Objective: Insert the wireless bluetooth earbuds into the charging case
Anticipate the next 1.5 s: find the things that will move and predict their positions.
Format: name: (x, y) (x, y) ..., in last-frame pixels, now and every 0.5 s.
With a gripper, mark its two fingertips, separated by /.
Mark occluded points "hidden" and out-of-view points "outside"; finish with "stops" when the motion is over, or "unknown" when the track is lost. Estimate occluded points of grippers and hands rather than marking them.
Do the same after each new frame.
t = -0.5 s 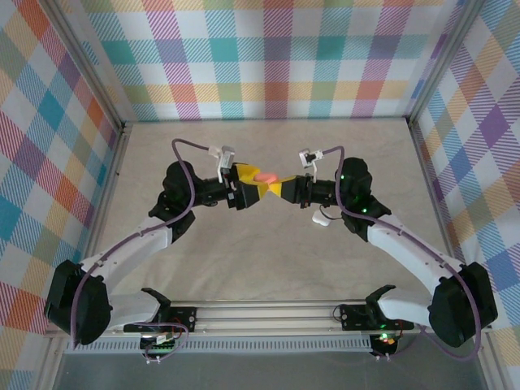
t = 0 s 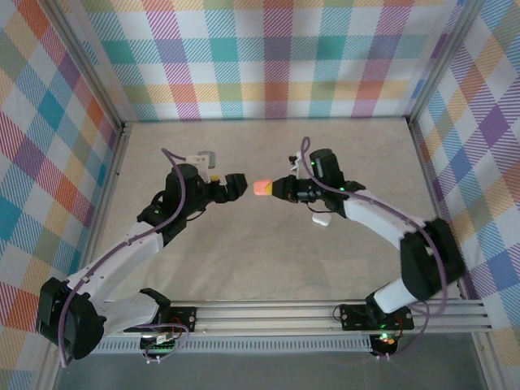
pink charging case: (263, 188) (267, 209) stops
robot's left gripper: (219, 178)/(243, 177) (197, 199)/(225, 197) (182, 186)/(212, 188) (152, 205)/(181, 201)
robot's right gripper: (269, 191)/(270, 191) (267, 208)/(273, 211) (286, 180)/(309, 183) (345, 198)/(373, 199)

